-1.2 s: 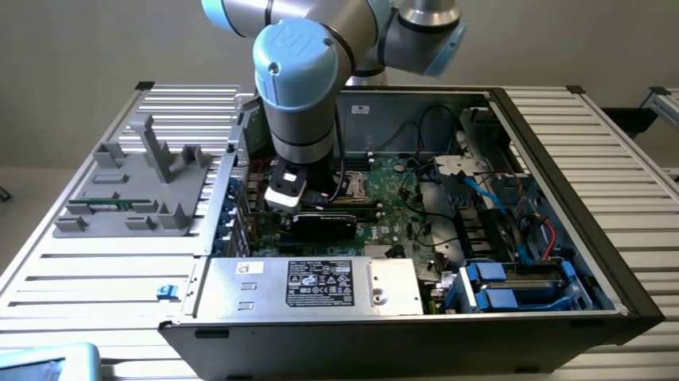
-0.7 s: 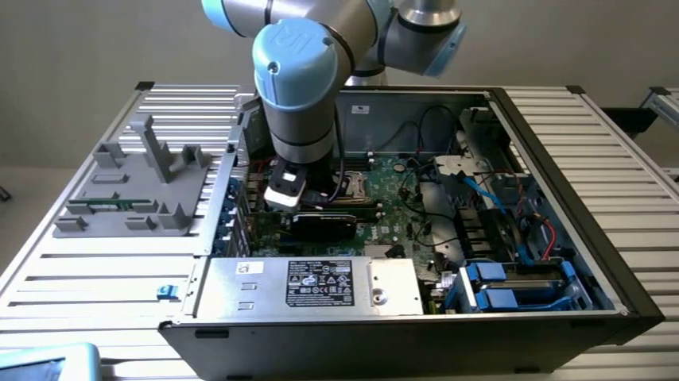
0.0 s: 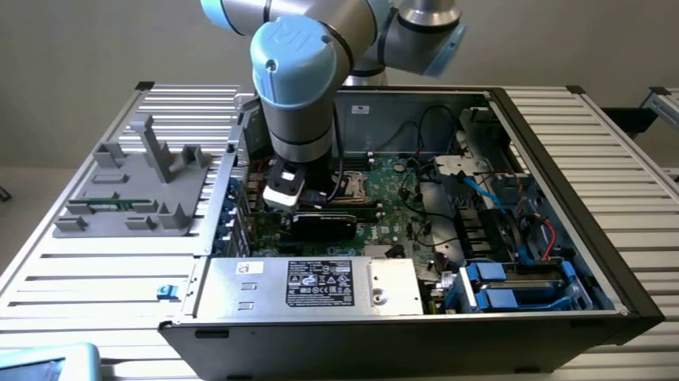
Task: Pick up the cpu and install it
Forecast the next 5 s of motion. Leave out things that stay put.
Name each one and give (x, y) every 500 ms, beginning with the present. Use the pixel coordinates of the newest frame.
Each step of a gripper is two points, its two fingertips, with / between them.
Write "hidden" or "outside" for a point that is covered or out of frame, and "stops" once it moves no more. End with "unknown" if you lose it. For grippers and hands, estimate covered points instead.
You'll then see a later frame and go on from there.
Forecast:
gripper: (309, 200)/(310, 200) (309, 192)/(310, 192) (309, 183)/(309, 183) (311, 173)/(312, 173) (314, 165)/(314, 165) (314, 168)/(314, 168) (314, 170)/(314, 170) (314, 171)/(314, 171) (314, 168)/(315, 168) (316, 164)/(317, 164) (326, 162)/(327, 162)

